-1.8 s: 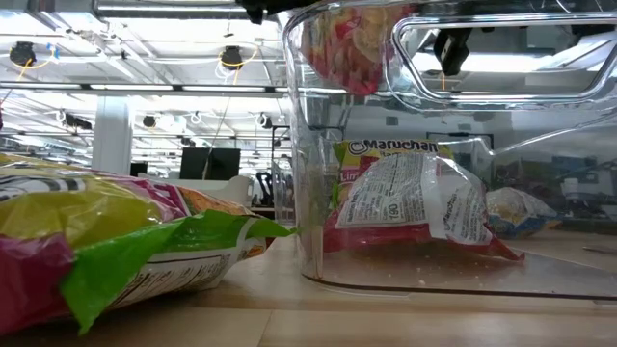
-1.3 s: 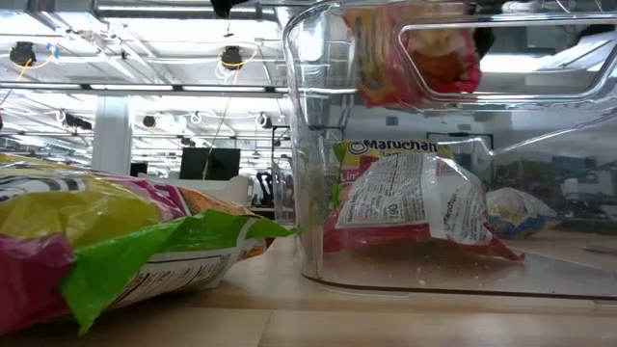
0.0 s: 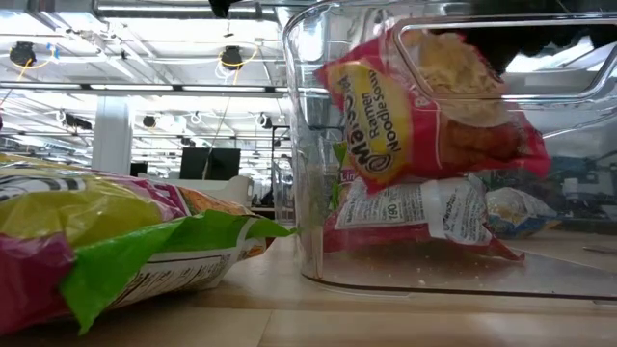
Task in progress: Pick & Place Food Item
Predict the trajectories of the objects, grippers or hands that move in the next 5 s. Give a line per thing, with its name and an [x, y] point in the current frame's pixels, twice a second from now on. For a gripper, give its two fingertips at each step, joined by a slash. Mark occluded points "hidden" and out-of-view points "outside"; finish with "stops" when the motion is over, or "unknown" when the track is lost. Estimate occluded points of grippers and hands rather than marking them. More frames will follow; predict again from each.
red ramen packet: [431, 109] [433, 119] [436, 132] [439, 137] stops
robot's left gripper: outside outside outside outside outside outside outside [281, 4]/outside outside outside [66, 4]/outside
robot's right gripper: [431, 42]/[431, 42] [429, 69]/[428, 70] [436, 101]/[436, 102] [440, 131]/[439, 140] [441, 128]/[439, 143] [441, 119]/[437, 146] [437, 91]/[433, 125] [445, 46]/[439, 84] [442, 42]/[439, 76] stops

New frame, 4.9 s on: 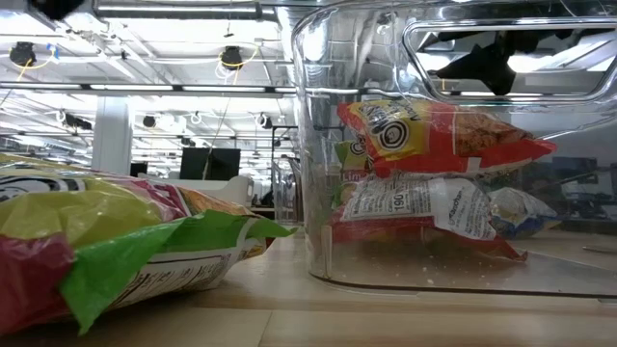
pink, yellow and green ramen packet: [111, 239] [111, 239] [111, 239] [111, 239] [111, 239] [111, 239] [111, 239] [117, 238] [136, 231] [157, 224] [164, 223]
robot's left gripper: outside outside outside outside outside outside outside outside [49, 200]/[49, 200] [103, 209]/[103, 209] [116, 192]/[116, 192]

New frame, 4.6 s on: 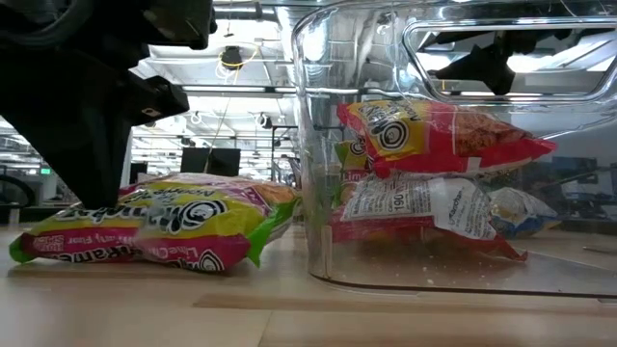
robot's left gripper: [106, 209]/[106, 209] [123, 174]/[123, 174] [90, 132]/[90, 132] [54, 143]/[46, 137] [123, 58]/[114, 43] outside outside [109, 162]/[109, 162] [72, 164]/[72, 164] [78, 166]/[64, 161] [77, 197]/[54, 190]

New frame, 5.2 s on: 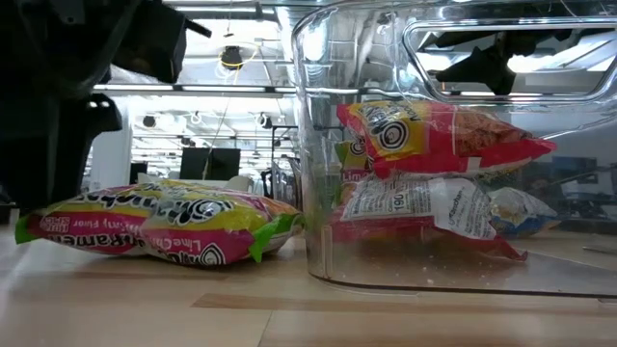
pink, yellow and green ramen packet: [164, 224] [171, 223] [176, 221] [181, 219] [198, 190] [235, 117] [269, 67] [295, 52] [314, 32] [333, 12] [345, 21]
robot's left gripper: [62, 214]/[33, 209] [81, 219]/[57, 215] [95, 216]/[81, 213] [97, 214]/[93, 213] [106, 183]/[106, 183] [174, 45]/[174, 45] outside [255, 6]/[255, 6] outside outside outside
robot's right gripper: [437, 49]/[437, 80] [437, 49]/[437, 80] [437, 49]/[437, 79] [437, 49]/[437, 79] [437, 50]/[437, 80] [437, 50]/[437, 80] [437, 49]/[437, 79] outside/[430, 21] outside/[427, 32] outside/[456, 17] outside

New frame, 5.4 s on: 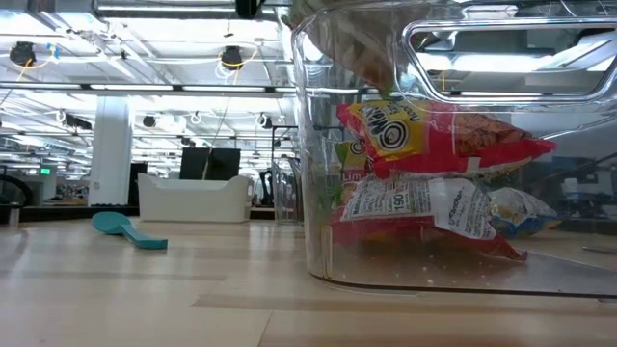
pink, yellow and green ramen packet: [355, 29] [361, 33] [362, 34] [364, 34] [364, 35] [368, 35] [375, 29] [401, 12] [433, 12] [449, 41] [458, 77]
robot's right gripper: outside outside/[437, 1] outside/[437, 5] outside outside outside outside outside outside outside outside

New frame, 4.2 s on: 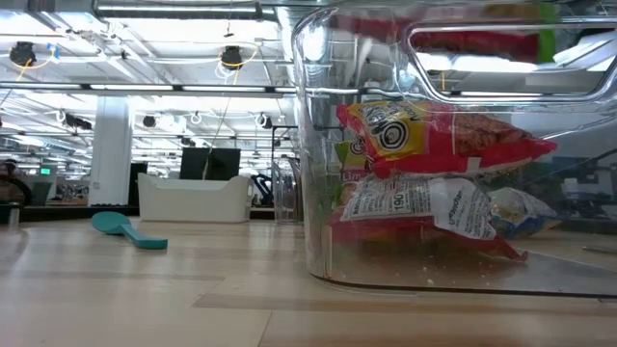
pink, yellow and green ramen packet: [443, 19] [453, 55] [462, 91] [466, 122] [463, 145] [459, 168] [462, 176] [465, 184] [469, 193] stops
robot's left gripper: outside outside outside outside outside outside outside outside [281, 3]/outside [209, 97]/[195, 76] [182, 145]/[166, 133]
robot's right gripper: outside outside [537, 21]/[537, 21] [537, 44]/[537, 44] [504, 84]/[504, 84] [508, 79]/[498, 93] [538, 60]/[523, 77] outside/[522, 14] outside outside outside/[449, 4]

